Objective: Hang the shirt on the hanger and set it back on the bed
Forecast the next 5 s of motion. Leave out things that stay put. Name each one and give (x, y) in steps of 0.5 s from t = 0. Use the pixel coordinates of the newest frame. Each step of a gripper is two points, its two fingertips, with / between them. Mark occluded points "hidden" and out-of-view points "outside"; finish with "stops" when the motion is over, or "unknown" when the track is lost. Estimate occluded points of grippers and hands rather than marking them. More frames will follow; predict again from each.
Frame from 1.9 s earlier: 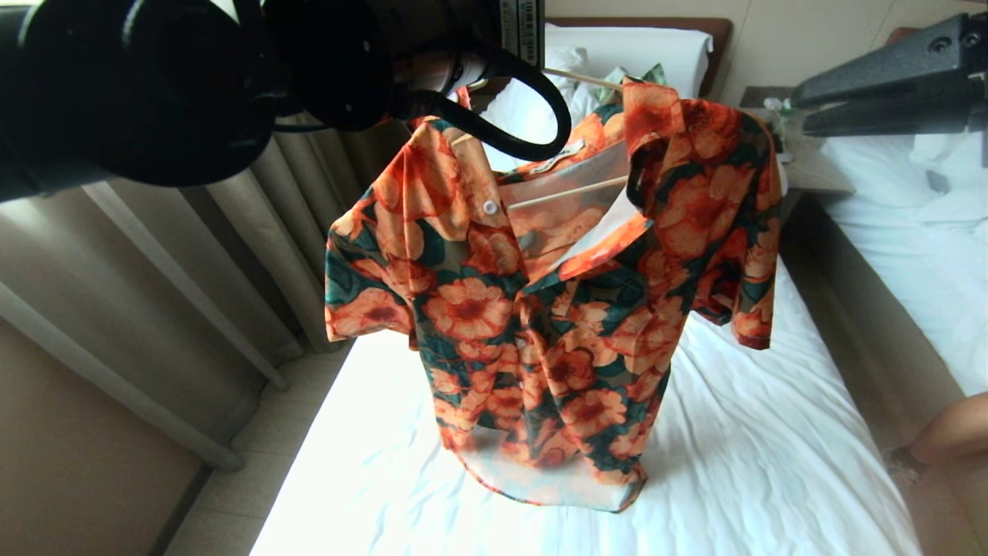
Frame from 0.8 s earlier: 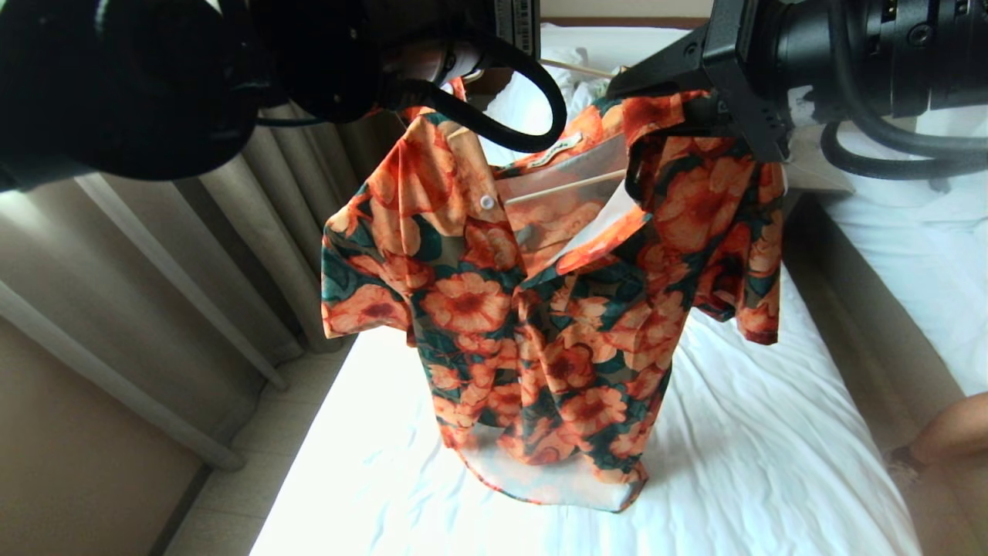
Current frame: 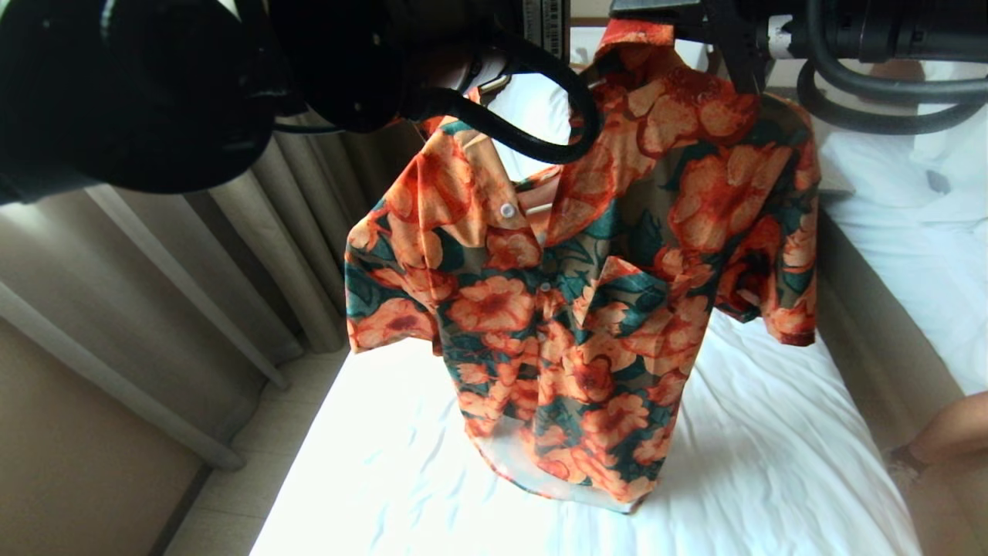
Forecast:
orange floral shirt: (584, 263) (592, 269) (596, 272) (596, 271) (604, 274) (611, 277) (617, 280) (621, 283) (601, 273) (583, 255) (567, 234)
cream wire hanger: (577, 131) (585, 137) (587, 139) (588, 138) (597, 141) (605, 145) (616, 151) (619, 153) (593, 138) (573, 117) (558, 95)
robot's left gripper: (527, 15)/(533, 15) (551, 33)/(557, 33) (534, 24)/(540, 24) (532, 32)/(538, 32) (546, 25)/(552, 25) (560, 21)/(566, 21) (569, 24)/(576, 24) (574, 27)/(581, 27) (556, 14)/(562, 14) outside outside
robot's right gripper: (599, 6)/(600, 8) (609, 16)/(611, 18) (644, 23)/(646, 25) outside (707, 13)/(708, 15) (703, 5)/(704, 7) (696, 21)/(707, 38) (718, 17)/(756, 81) (924, 8)/(924, 34) (930, 68)/(930, 69) outside

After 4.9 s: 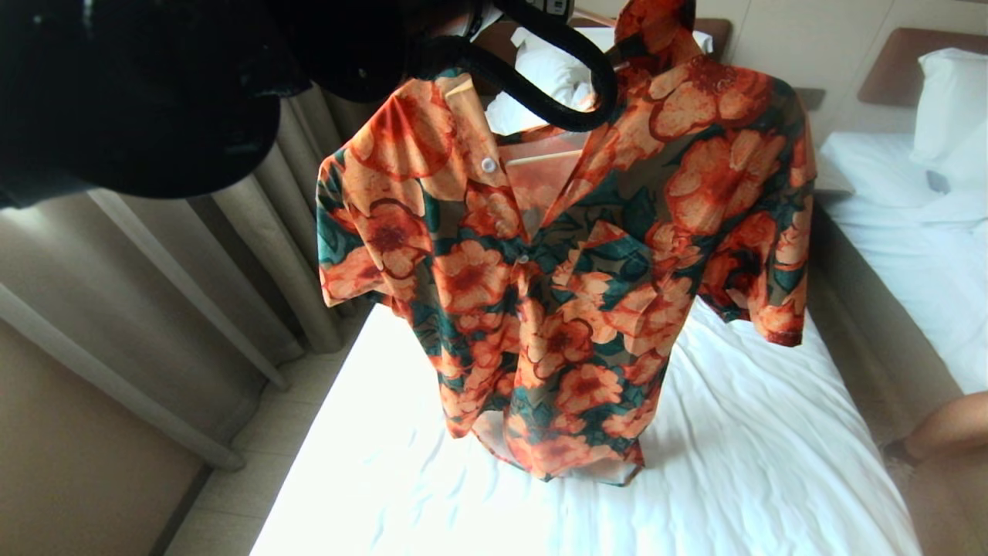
orange floral shirt: (568, 235) (558, 229) (560, 227) (567, 227) (609, 248) (611, 254) (614, 258) (627, 261) (640, 266) (624, 268) (631, 269)
cream wire hanger: (559, 96) (550, 90) (553, 88) (559, 89) (607, 120) (610, 125) (614, 129) (629, 130) (643, 130) (630, 123) (636, 136)
robot's left gripper: outside outside outside outside outside outside outside outside outside outside (583, 5)/(590, 5)
robot's right gripper: outside outside outside outside outside outside/(782, 59) outside/(747, 73) outside/(714, 75) (697, 29)/(698, 31) (779, 49)/(780, 51) (893, 74)/(895, 76)

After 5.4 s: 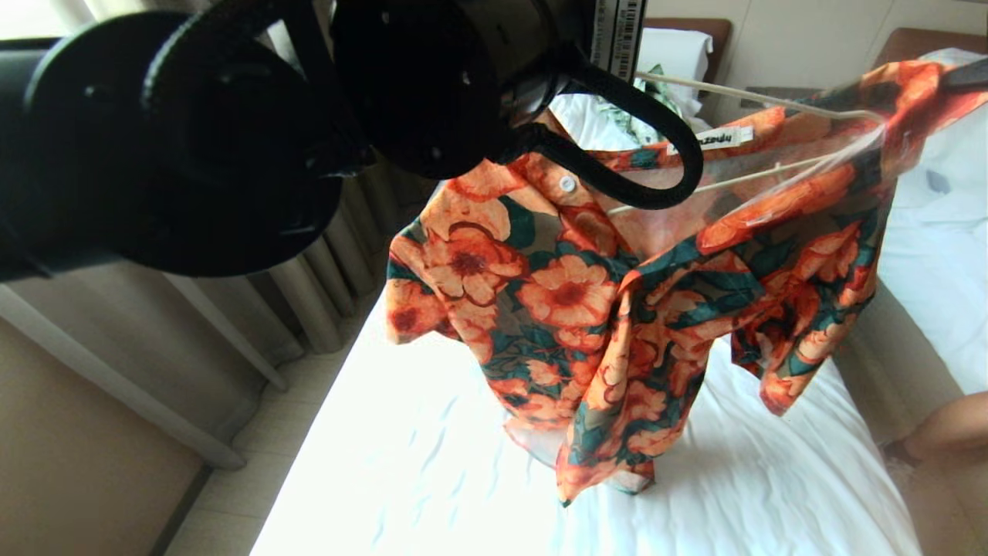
orange floral shirt: (642, 269) (605, 285) (517, 345) (471, 429) stops
cream wire hanger: (645, 150) (628, 150) (603, 149) (577, 177) (550, 268) (523, 359) (502, 427) (499, 428) stops
robot's left gripper: (573, 16)/(580, 16) (557, 19)/(564, 19) (546, 12)/(552, 12) (554, 49)/(560, 49) (555, 211)/(560, 212) (533, 347)/(536, 348) (505, 371)/(508, 372) (499, 373)/(506, 376) (479, 375)/(513, 388) (479, 371)/(480, 371) (421, 316)/(422, 317)
robot's right gripper: (934, 88)/(935, 89) (894, 158)/(896, 160) (838, 203)/(870, 227) (781, 242)/(817, 263) (839, 251)/(840, 252) (896, 199)/(897, 200) (908, 195)/(909, 196) (901, 201)/(902, 202) (895, 204)/(895, 205) (871, 226)/(872, 227) (864, 250)/(865, 250)

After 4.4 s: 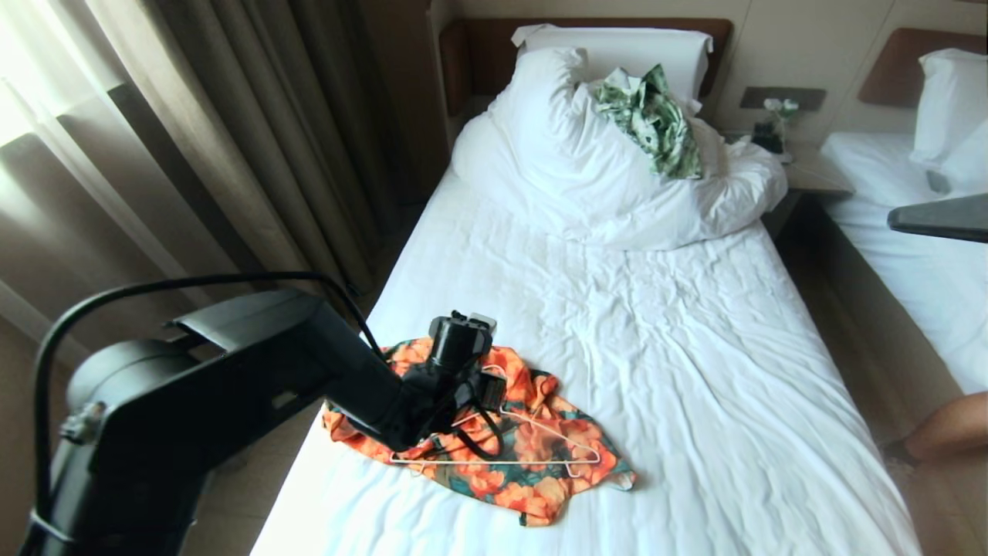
robot's left gripper: (483, 375)/(485, 376) (440, 331)/(441, 331) (314, 261)/(315, 261) (53, 223)/(56, 222) outside outside outside outside stops
robot's right gripper: (875, 221)/(876, 222) (859, 243)/(860, 243) (959, 277)/(960, 277) outside outside outside outside outside outside stops

